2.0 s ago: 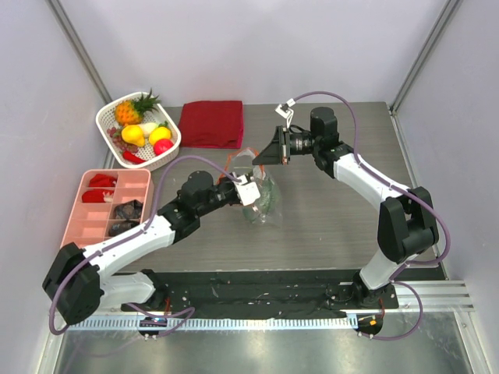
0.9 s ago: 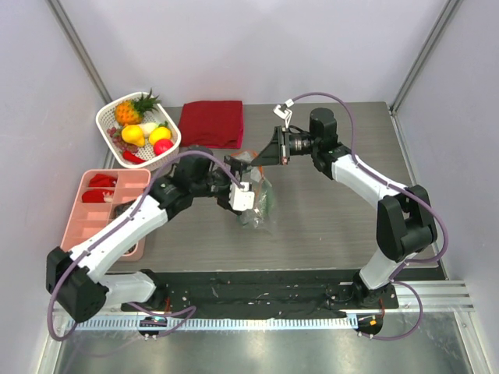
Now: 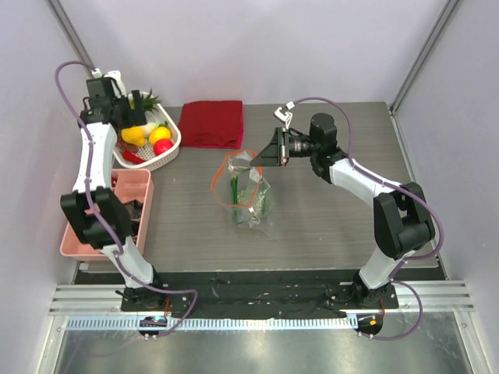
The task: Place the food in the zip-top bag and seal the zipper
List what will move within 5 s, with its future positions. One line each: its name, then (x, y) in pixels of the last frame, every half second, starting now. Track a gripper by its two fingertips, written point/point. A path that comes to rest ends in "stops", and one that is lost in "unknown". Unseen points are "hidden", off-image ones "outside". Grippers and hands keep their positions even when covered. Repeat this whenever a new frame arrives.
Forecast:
yellow pear: (133, 136) (133, 136) (133, 136) (133, 136) (134, 136) (147, 110) (210, 131) (241, 174) (235, 189) stops
robot's left gripper: (119, 123)/(144, 119) (120, 135)/(143, 128) (122, 134)/(143, 126) (122, 135)/(143, 127) (124, 136)/(142, 129) (132, 109)/(152, 103) (215, 129)/(236, 139) (223, 155)/(248, 170) (149, 116)/(177, 114) (146, 146)/(168, 138) (151, 151)/(170, 142)

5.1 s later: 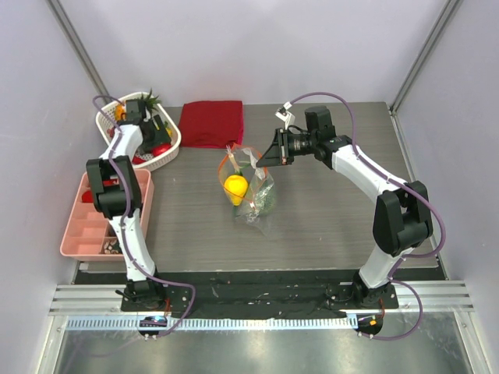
yellow pear: (235, 189) (235, 189) (235, 189) (234, 189) (234, 189) (235, 192) (241, 203) (248, 213) stops
red apple: (161, 146) (156, 114) (238, 152) (238, 169) (239, 170) (240, 171) (242, 179) (242, 186) (237, 182) stops
round green melon: (259, 199) (259, 199) (259, 199) (260, 199) (260, 199) (253, 201) (244, 203) (240, 203) stops
green onion: (238, 183) (238, 183) (238, 184) (237, 185) (236, 185) (235, 188) (233, 194) (229, 199) stops
robot's left gripper: (151, 151)/(168, 143) (144, 111)/(164, 105) (237, 147)/(255, 156) (225, 147)/(250, 161) (202, 158)/(215, 164) (221, 174)/(223, 175) (225, 173)/(226, 173) (229, 181)/(229, 181) (210, 145)/(216, 149) (221, 162)/(227, 169) (223, 160)/(229, 166)
robot's right gripper: (257, 165)/(257, 165) (257, 165)/(257, 165) (257, 165)/(257, 165) (258, 165)/(258, 165) (258, 166)/(258, 166) (257, 167)/(257, 167) (256, 162)/(256, 162) (245, 165)/(245, 165) stops

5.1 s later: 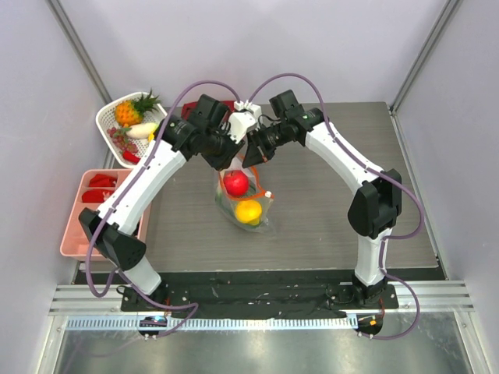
round green melon: (236, 201) (241, 201) (246, 202) (247, 202) (247, 202) (247, 203) (247, 203) (246, 205) stops
green onion: (225, 199) (228, 201) (230, 203) (231, 203) (232, 203) (232, 204) (232, 206) (233, 210) (234, 212) stops
robot's left gripper: (225, 160)/(229, 166) (227, 168)/(227, 168) (230, 178)/(230, 178) (230, 154)/(246, 174) (228, 187)/(230, 215) (241, 204)/(241, 204) (251, 198)/(251, 198) (259, 191)/(259, 191) (261, 191)/(261, 191) (257, 179)/(261, 196) (273, 186)/(272, 201)
robot's right gripper: (244, 166)/(244, 166) (245, 163)/(245, 163) (249, 159)/(249, 159) (246, 162)/(246, 162) (243, 165)/(243, 165) (236, 171)/(239, 167) (290, 180)/(298, 166) (278, 199)/(285, 180) (270, 195)/(271, 189) (271, 192)/(271, 192) (272, 195)/(272, 195)

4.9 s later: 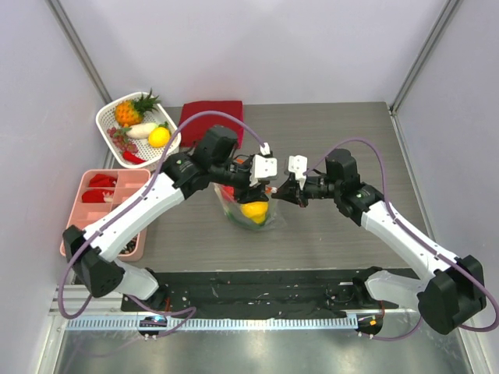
clear zip-top bag with orange zipper: (247, 199) (248, 201) (248, 202) (250, 203) (251, 202) (253, 202) (255, 204) (258, 198) (267, 159) (273, 184) (275, 202)
yellow pear: (254, 209) (255, 210) (256, 210) (262, 202) (268, 199) (270, 199) (273, 200) (276, 195) (283, 160) (288, 195) (291, 210)
red apple: (232, 189) (232, 190) (232, 192) (233, 194) (235, 194) (237, 195) (239, 197) (242, 191) (249, 147) hidden hidden
round green melon: (245, 207) (245, 209) (245, 210) (250, 211) (254, 211) (256, 212) (258, 213) (260, 207) (266, 163) (277, 168) (277, 185)
green onion: (233, 213) (234, 216) (234, 217) (236, 218) (237, 219) (239, 219) (241, 221) (244, 215) (251, 171) (260, 168) (259, 186)
robot's left gripper: (269, 184)/(269, 199) (277, 190)/(276, 196) (272, 193)/(272, 193) (250, 186)/(250, 186) (218, 178)/(218, 178) (206, 177)/(206, 179) (235, 168)/(237, 191) (249, 183)/(249, 183) (261, 137)/(261, 137) (266, 202)/(266, 202) (263, 194)/(272, 218)
robot's right gripper: (272, 194)/(272, 194) (272, 196)/(272, 196) (274, 197)/(274, 197) (279, 194)/(279, 194) (289, 188)/(289, 188) (291, 189)/(291, 189) (291, 189)/(291, 189) (292, 191)/(294, 186) (295, 168)/(315, 153) (307, 162)/(329, 157) (314, 173)/(337, 171)

